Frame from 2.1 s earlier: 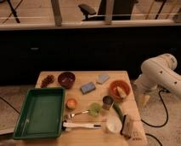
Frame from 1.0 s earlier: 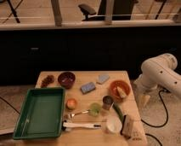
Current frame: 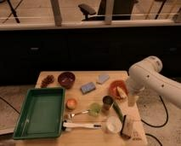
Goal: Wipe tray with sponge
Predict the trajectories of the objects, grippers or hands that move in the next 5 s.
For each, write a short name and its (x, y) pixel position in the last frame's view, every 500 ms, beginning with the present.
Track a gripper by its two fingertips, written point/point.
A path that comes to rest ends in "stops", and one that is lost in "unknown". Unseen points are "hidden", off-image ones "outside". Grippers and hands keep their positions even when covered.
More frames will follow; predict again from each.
robot's right gripper: (129, 105)/(124, 84) (124, 103)/(119, 83) (119, 101)/(114, 81) (115, 100)/(110, 81) (111, 99)/(105, 80) (108, 98)/(102, 79) (107, 96)/(101, 78) (105, 94)/(99, 76) (103, 93)/(98, 76) (102, 93)/(97, 75) (101, 92)/(97, 74)

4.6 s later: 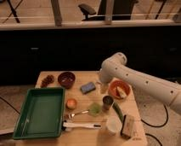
robot's right gripper: (102, 92)/(97, 75) (101, 92)/(97, 74) (99, 91)/(96, 73) (98, 90)/(94, 73) (97, 91)/(94, 74) (96, 91)/(93, 75) (95, 91)/(93, 76) (95, 93)/(93, 78) (94, 94)/(92, 79) (94, 94)/(91, 80) (93, 95)/(90, 80)

